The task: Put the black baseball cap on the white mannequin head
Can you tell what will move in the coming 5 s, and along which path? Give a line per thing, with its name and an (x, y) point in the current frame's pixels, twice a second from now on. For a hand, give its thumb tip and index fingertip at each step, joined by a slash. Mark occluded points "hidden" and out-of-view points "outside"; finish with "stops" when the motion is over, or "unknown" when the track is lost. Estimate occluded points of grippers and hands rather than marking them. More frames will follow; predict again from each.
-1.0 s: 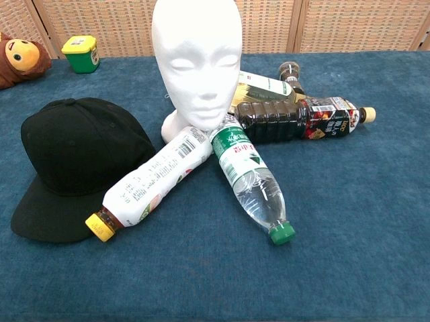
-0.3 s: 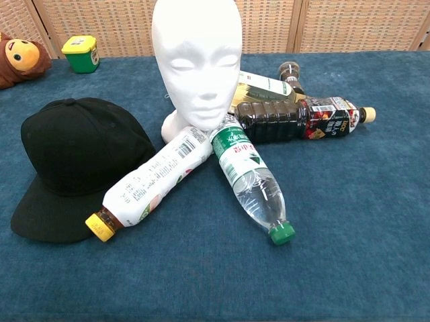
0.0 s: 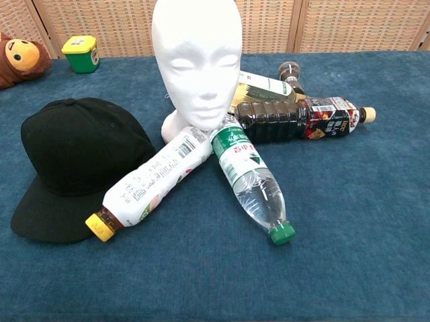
black baseball cap: (82, 168) (82, 168) (82, 168) (82, 168) (82, 168) (84, 162) (93, 143) (109, 116) (118, 93) (108, 73) (85, 49)
five-fingered robot hand: outside outside (17, 230)/(0, 204) (42, 246)/(24, 223) (55, 248)/(34, 225) (62, 237)/(42, 217) (71, 207)/(50, 188) (84, 160)/(65, 143) (96, 119)/(83, 104) (89, 75)/(79, 62) (68, 15)/(56, 7)

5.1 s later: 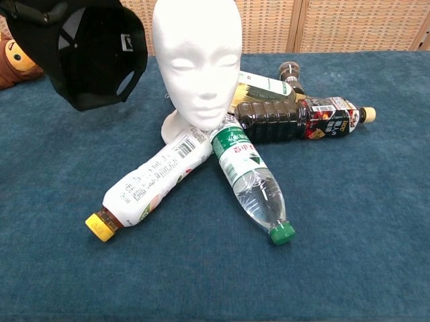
black baseball cap: (82, 46) (120, 1) (170, 0) (190, 1) (186, 8) (181, 13) stops
five-fingered robot hand: (65, 7)/(52, 0) outside outside outside (177, 6)/(162, 0) (162, 20)/(148, 0) (140, 28)/(127, 0) (116, 30)/(95, 0) (95, 33)/(71, 0) outside outside

